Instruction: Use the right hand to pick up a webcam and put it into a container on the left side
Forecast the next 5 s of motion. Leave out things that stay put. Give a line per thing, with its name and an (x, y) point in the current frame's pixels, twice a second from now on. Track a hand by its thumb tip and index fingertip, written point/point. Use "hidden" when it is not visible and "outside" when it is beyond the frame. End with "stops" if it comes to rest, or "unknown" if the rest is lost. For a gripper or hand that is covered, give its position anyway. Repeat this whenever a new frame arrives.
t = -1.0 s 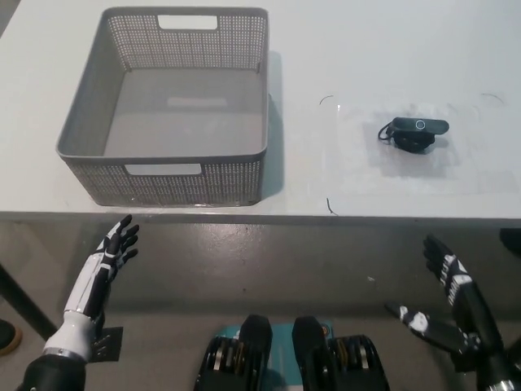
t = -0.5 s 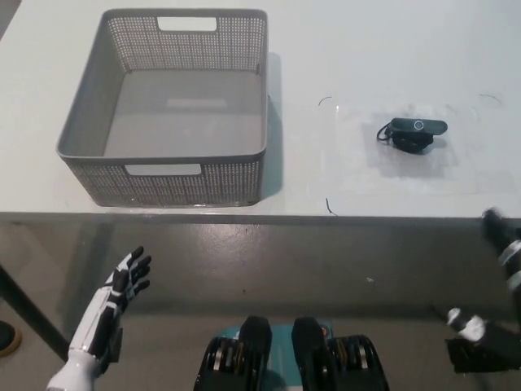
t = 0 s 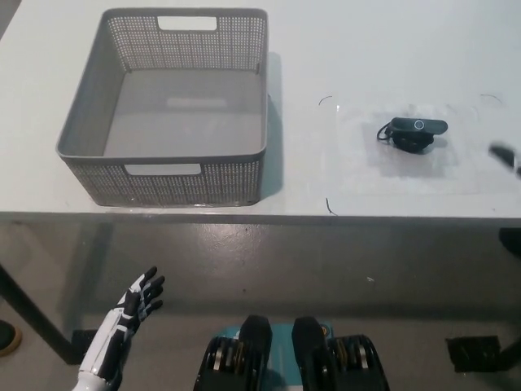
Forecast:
black webcam with cable: (416, 134) (416, 134) (416, 134) (416, 134) (416, 134) (412, 133) (425, 119) hidden hidden hidden (169, 42)
left robot hand: (134, 293)/(155, 268) (140, 314)/(160, 289) (140, 335)/(161, 310) (141, 340)/(163, 313) (141, 337)/(163, 310) (142, 330)/(165, 304) (143, 325)/(166, 298) (143, 323)/(166, 296) (145, 322)/(167, 295) (149, 323)/(170, 296) (155, 323)/(175, 296)
right robot hand: (490, 148)/(519, 65) (420, 0)/(488, 0) (376, 52)/(412, 0) (373, 114)/(399, 61) (396, 159)/(420, 112) (397, 153)/(409, 109) (409, 128)/(414, 99) (419, 37)/(426, 28) outside outside (136, 19)/(152, 0)

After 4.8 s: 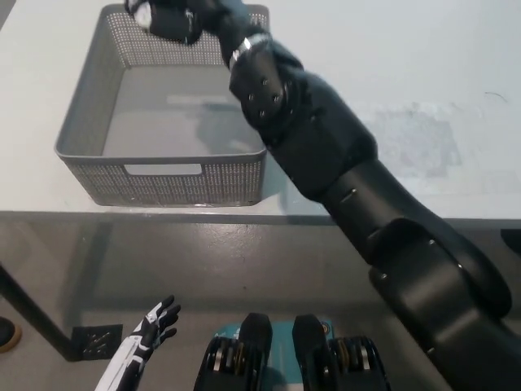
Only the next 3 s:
black webcam with cable: (161, 11) (181, 87) (195, 143) stops
left robot hand: (152, 324)/(173, 296) (160, 322)/(178, 294) (166, 320)/(183, 292) (167, 319)/(185, 292) (168, 318)/(185, 290) (157, 298)/(175, 271) (148, 287)/(166, 260)
right robot hand: (130, 5)/(147, 0) (143, 40)/(160, 0) (153, 52)/(176, 0) (175, 13)/(220, 0) (279, 45)/(336, 2) (356, 245)/(402, 156) (373, 330)/(418, 258)

